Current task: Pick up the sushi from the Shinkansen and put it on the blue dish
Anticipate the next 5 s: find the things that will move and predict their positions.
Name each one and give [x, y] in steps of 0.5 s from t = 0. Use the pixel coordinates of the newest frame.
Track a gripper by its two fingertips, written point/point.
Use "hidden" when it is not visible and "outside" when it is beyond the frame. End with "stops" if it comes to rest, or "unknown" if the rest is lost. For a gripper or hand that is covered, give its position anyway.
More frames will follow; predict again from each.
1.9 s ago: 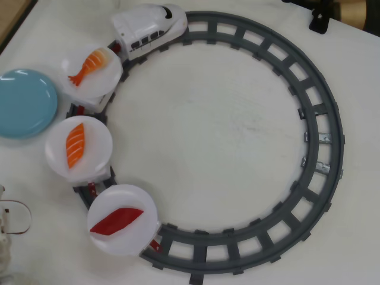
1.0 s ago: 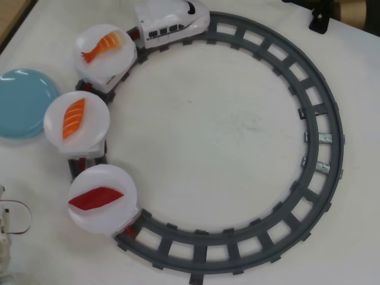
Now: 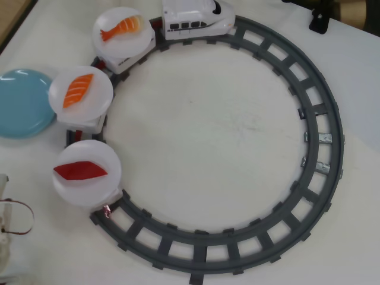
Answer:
red tuna sushi: [80, 171] [74, 155] [72, 141] [71, 126] [70, 114] [34, 101] hidden hidden [5, 101] [8, 99] [14, 99]
orange salmon sushi: [78, 90] [83, 77] [89, 65] [97, 53] [105, 42] [114, 33] [125, 24] [137, 17] [149, 10] [162, 6] [176, 3]
shrimp sushi: [122, 28] [134, 20] [146, 14] [159, 9] [172, 5] [185, 3] [199, 2] [212, 3] [227, 5] [240, 7] [253, 11]
white toy Shinkansen engine: [198, 17] [211, 17] [223, 19] [235, 21] [247, 24] [258, 28] [269, 33] [280, 41] [290, 48] [299, 57] [307, 67]
train car with white plate: [124, 37] [135, 30] [147, 23] [159, 19] [171, 15] [183, 12] [196, 11] [209, 11] [222, 12] [235, 15] [247, 19]
train car with white plate: [81, 98] [86, 85] [93, 73] [100, 62] [109, 52] [118, 43] [128, 35] [140, 27] [151, 21] [164, 17] [176, 14]
train car with white plate: [88, 175] [81, 160] [79, 147] [78, 132] [78, 119] [79, 106] [82, 93] [89, 81] [96, 69] [104, 58] [113, 48]
white robot gripper: [7, 176]/[1, 177] [30, 116]/[21, 115] [43, 147]/[45, 125] [57, 135]/[60, 113] [67, 121]/[70, 105] [29, 108]/[32, 94] outside outside [2, 108]/[4, 93] [5, 106]/[8, 92] [13, 108]/[13, 90]

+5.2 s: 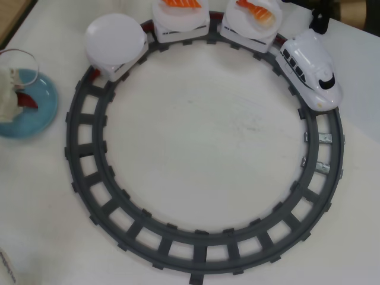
orange salmon sushi: [181, 2] [195, 1] [209, 1] [223, 3] [237, 5] [251, 8] [264, 13] [276, 19] [288, 27] [298, 36] [308, 46]
shrimp sushi: [258, 12] [270, 18] [282, 25] [293, 33] [304, 42] [313, 53] [321, 64] [329, 75] [334, 88] [337, 102] [339, 116]
white toy Shinkansen engine: [310, 71] [317, 83] [323, 96] [327, 109] [331, 122] [333, 136] [333, 150] [331, 163] [327, 176] [321, 188] [312, 200]
train car with white plate: [252, 20] [264, 26] [276, 32] [287, 40] [298, 49] [307, 59] [316, 70] [323, 82] [329, 94] [334, 107] [336, 121]
train car with white plate: [181, 12] [194, 11] [207, 11] [220, 12] [234, 14] [247, 18] [259, 23] [271, 29] [282, 37] [293, 46] [302, 56]
train car with white plate: [116, 45] [127, 36] [138, 28] [149, 22] [162, 17] [176, 14] [189, 12] [202, 11] [215, 11] [228, 13] [240, 17]
white robot gripper: [16, 109]/[15, 90] [14, 110]/[12, 89] [0, 113]/[1, 95] outside outside outside outside outside outside outside outside

